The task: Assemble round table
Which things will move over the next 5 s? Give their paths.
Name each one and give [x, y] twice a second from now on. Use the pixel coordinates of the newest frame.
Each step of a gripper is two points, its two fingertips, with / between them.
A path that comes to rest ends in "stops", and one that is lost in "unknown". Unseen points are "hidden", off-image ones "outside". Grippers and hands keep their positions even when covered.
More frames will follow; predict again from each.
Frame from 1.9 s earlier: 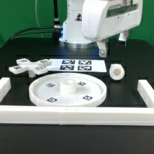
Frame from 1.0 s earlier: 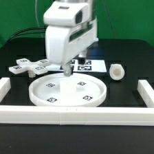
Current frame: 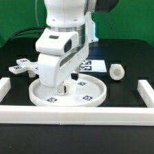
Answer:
white round tabletop: [68, 91] [69, 90] [76, 91] [95, 95] [103, 95] stops
gripper: [62, 92]/[73, 80] [64, 90]/[71, 83] [70, 91]/[76, 83] [91, 96]/[95, 88] [100, 97]/[104, 89] [98, 96]/[104, 85] [96, 74]/[107, 66] [98, 71]/[112, 64] [101, 67]/[123, 64] [109, 68]/[134, 67] [108, 69]/[132, 69]

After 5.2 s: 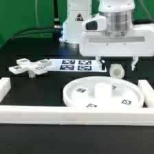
white cylindrical table leg: [117, 71] [117, 71] [117, 71] [117, 71] hidden hidden hidden [115, 56] [116, 55] [113, 56] [108, 59]
gripper: [106, 70]/[129, 70] [105, 70]/[128, 70] [106, 71]/[128, 71] [105, 69]/[128, 70] [106, 73]/[128, 74] [110, 74]/[124, 74] [107, 63]/[122, 62] [108, 61]/[123, 59] [108, 53]/[125, 50] [106, 57]/[123, 54] [99, 55]/[117, 53]

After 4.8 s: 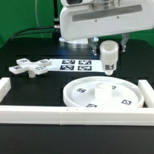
white cylindrical table leg: [109, 57] [106, 63] [108, 65] [106, 68] [105, 69] [105, 71] [105, 73] stops
gripper: [99, 53]/[117, 51] [97, 57]/[115, 55] [99, 58]/[117, 56] [97, 59]/[114, 58] [96, 62]/[113, 61] [96, 65]/[113, 63] [90, 62]/[118, 60] [88, 56]/[116, 54] [90, 57]/[117, 54] [94, 64]/[121, 60] [93, 66]/[117, 63]

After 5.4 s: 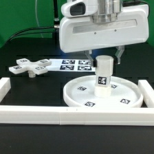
gripper: [96, 66]/[113, 64] [96, 66]/[113, 64] [96, 65]/[112, 66] [104, 64]/[113, 67] [108, 63]/[109, 68] [108, 62]/[110, 69] [102, 63]/[114, 68] [93, 65]/[117, 66] [91, 66]/[118, 64] [96, 66]/[121, 61] [97, 70]/[116, 62]

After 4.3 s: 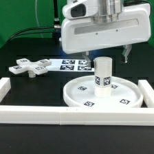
gripper: [94, 67]/[120, 63] [96, 68]/[119, 61] [99, 71]/[112, 63] [102, 73]/[106, 63] [104, 73]/[102, 64] [104, 71]/[102, 65] [101, 71]/[106, 66] [97, 70]/[110, 67] [96, 70]/[112, 68] [95, 69]/[111, 70] [101, 67]/[111, 71]

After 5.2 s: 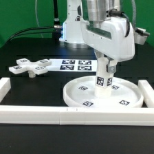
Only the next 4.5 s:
gripper: [103, 66]/[110, 71] [102, 66]/[113, 72] [98, 67]/[117, 72] [92, 71]/[118, 71] [91, 72]/[118, 69] [94, 73]/[116, 67] [95, 74]/[110, 67] [101, 75]/[105, 67] [106, 76]/[99, 68] [107, 75]/[100, 68]

